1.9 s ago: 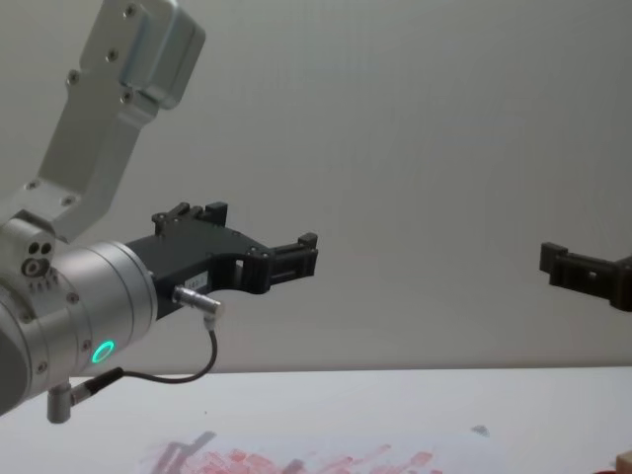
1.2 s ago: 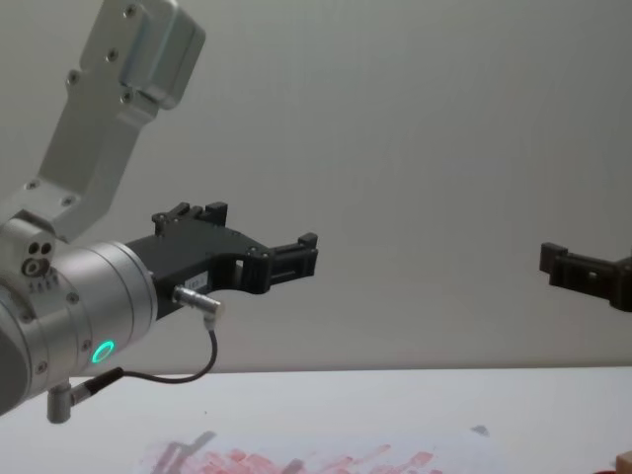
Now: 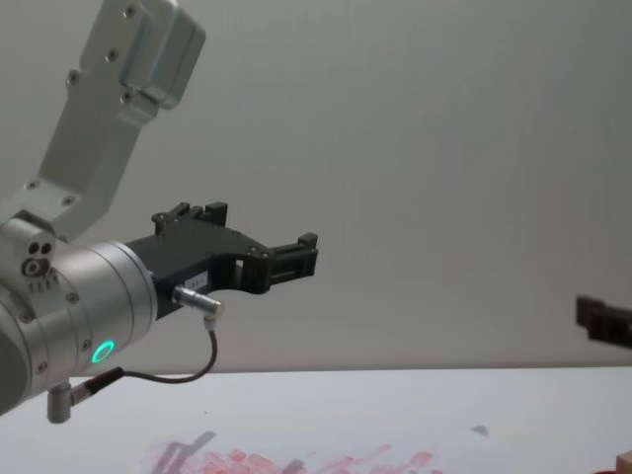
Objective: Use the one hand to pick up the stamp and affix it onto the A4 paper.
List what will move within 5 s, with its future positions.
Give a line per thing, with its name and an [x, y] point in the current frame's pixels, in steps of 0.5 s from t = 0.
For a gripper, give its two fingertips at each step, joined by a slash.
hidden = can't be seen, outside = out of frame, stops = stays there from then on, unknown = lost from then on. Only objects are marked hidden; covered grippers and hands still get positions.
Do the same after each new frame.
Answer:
wooden stamp: [628, 468] [628, 468] [628, 468] [628, 468] [628, 468] [617, 452] [588, 410] [559, 369] [491, 350] [429, 387] [414, 445]
robot's right gripper: [573, 316]/outside outside outside outside outside outside [604, 461]/[621, 455] [540, 370]/[555, 363] [446, 320]/[459, 314] [387, 373]/[399, 366] [382, 451]/[393, 443]

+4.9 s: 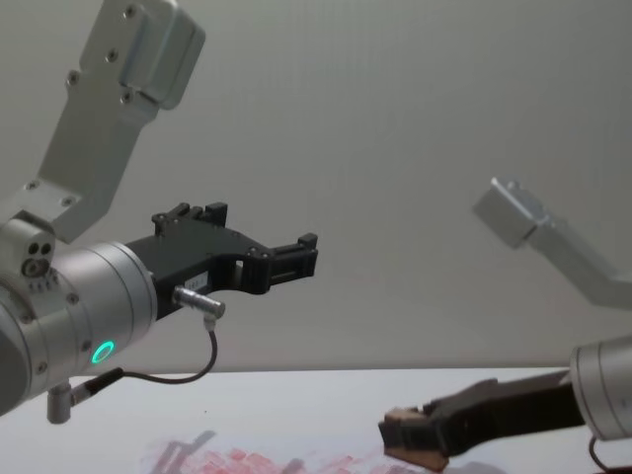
wooden stamp: [415, 438] [413, 469] [405, 472] [400, 434] [442, 329] [557, 348] [601, 381] [609, 411] [605, 435] [603, 453] [603, 459]
white paper with red marks: [322, 457] [322, 458] [315, 464] [311, 448] [310, 452] stops
robot's right gripper: [380, 437]/[392, 429] outside outside [368, 438]/[380, 428] [405, 329]/[418, 321] [520, 327]/[535, 322] [576, 375]/[591, 370] [573, 416]/[588, 410] [567, 440]/[582, 433] [575, 454]/[590, 447] [564, 463]/[602, 447]

